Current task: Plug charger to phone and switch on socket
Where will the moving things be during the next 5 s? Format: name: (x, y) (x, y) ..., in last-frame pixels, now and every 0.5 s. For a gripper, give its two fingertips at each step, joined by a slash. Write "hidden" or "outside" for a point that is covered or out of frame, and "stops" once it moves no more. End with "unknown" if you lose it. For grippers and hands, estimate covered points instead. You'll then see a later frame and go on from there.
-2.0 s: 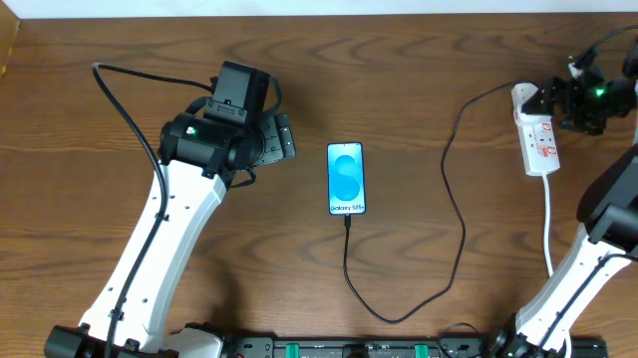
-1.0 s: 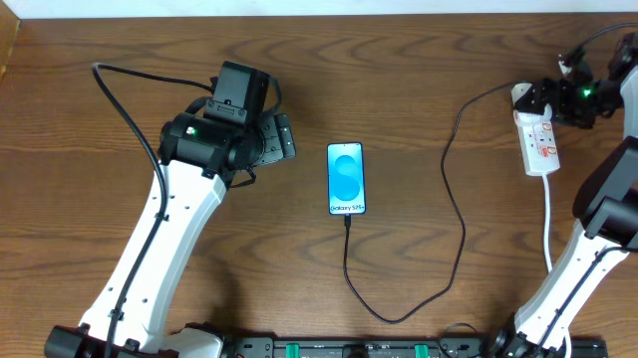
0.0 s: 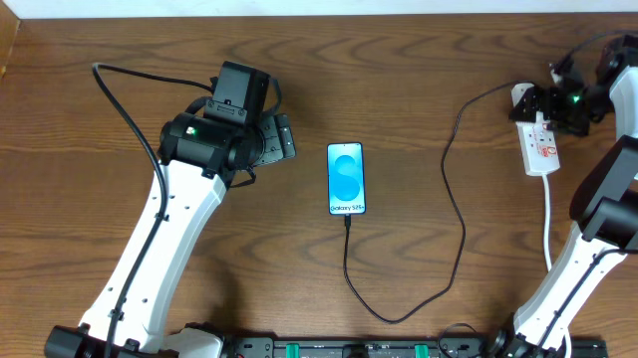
robot's left gripper: (234, 150)/(282, 139) (234, 150)/(282, 139) (234, 150)/(282, 139) (234, 150)/(282, 139) (234, 150)/(282, 139) (234, 150)/(282, 139) (234, 150)/(282, 139) (234, 150)/(282, 139) (234, 150)/(282, 139) (231, 158)/(279, 147) (225, 165)/(271, 153)
robot's right gripper: (512, 116)/(548, 127) (525, 103)/(563, 114) (509, 115)/(545, 126) (508, 116)/(545, 128) (539, 103)/(580, 123) (580, 60)/(632, 87) stops

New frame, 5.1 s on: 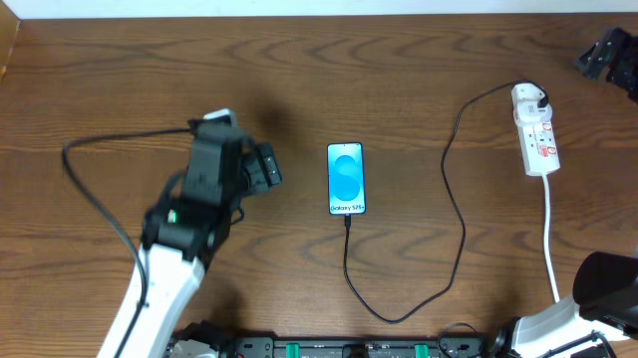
robot's left gripper: (224, 165)/(269, 153) (181, 156)/(231, 152) (165, 188)/(215, 182) (174, 205)/(221, 200) stops
robot's right gripper: (580, 60)/(631, 87) (580, 60)/(631, 87) (580, 60)/(631, 87) (580, 60)/(631, 87) (580, 60)/(631, 87) (580, 60)/(631, 87) (580, 60)/(631, 87) (582, 61)/(634, 88) (567, 36)/(622, 58) (528, 40)/(588, 50) (494, 129)/(546, 138)

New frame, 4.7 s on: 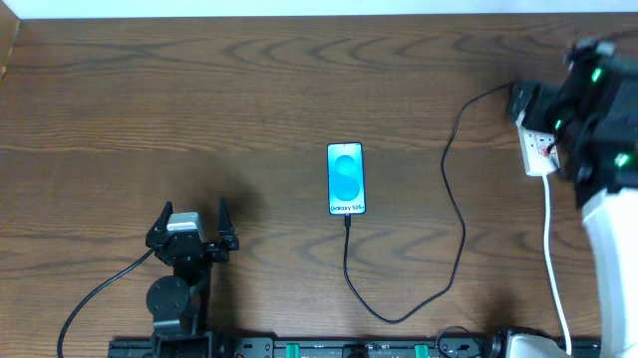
robot's right gripper: (509, 91)/(564, 102) (491, 147)/(543, 155) (472, 189)/(524, 189) (482, 198)/(537, 199) stops

